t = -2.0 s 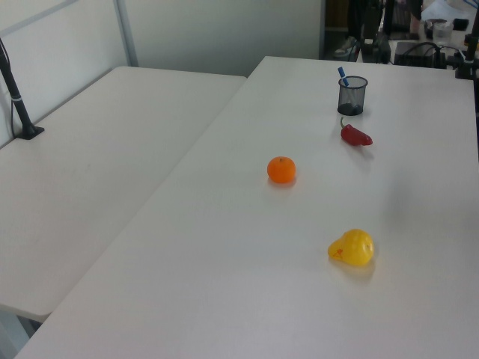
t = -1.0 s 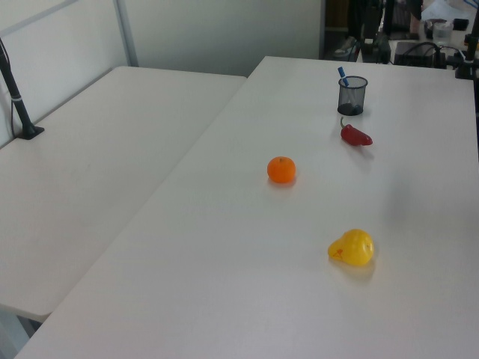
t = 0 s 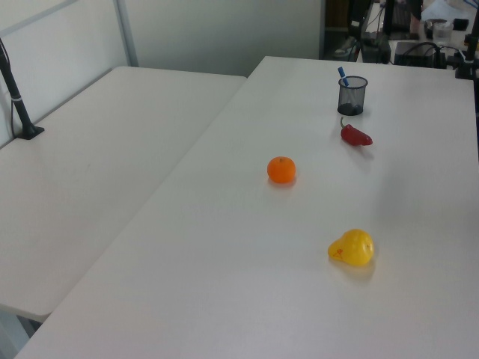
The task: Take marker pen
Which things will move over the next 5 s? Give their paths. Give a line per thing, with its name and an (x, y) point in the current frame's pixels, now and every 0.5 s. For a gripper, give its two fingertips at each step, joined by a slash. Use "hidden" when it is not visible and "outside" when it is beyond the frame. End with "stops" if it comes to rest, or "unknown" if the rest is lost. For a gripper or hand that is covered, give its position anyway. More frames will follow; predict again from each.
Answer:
blue and white marker pen: (349, 88) (349, 88) (349, 88) (349, 88) (349, 88) (349, 88) (349, 88) (349, 89) (350, 90) (354, 88) (355, 81)
gripper: (338, 26)/(332, 38) (331, 6)/(320, 17) (327, 14)/(315, 25) (319, 29)/(310, 38) (323, 45)/(314, 53) (319, 62)/(312, 70) (320, 65)/(314, 73) (321, 72)/(315, 80) (319, 76)/(314, 83) (319, 78)/(317, 81) (319, 72)/(317, 75)

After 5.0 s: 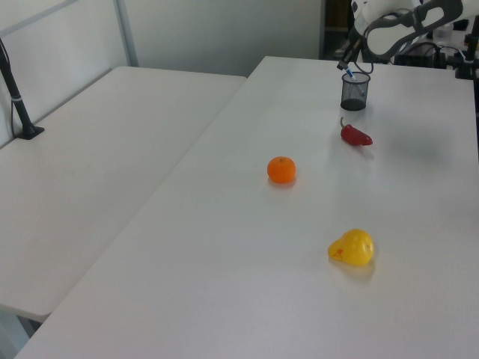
blue and white marker pen: (355, 80) (362, 56) (370, 41) (375, 53) (374, 72) (352, 112) (334, 148) (326, 179) (321, 187) (318, 191) (316, 195)
gripper: (319, 70)/(317, 73) (329, 42)/(326, 45) (335, 23)/(333, 25) (337, 36)/(335, 38) (332, 58)/(330, 59) (315, 97)/(312, 99) (294, 133)/(291, 135) (285, 168)/(283, 171) (277, 177)/(275, 180) (272, 186)/(270, 189) (275, 185)/(269, 194)

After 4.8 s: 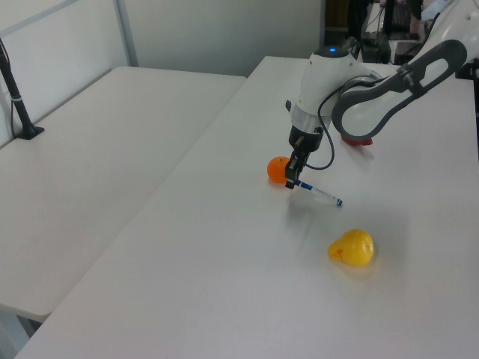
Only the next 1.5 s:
gripper: (272, 186)/(270, 190) (278, 178)/(267, 194) (280, 160)/(268, 175) (308, 106)/(294, 118)

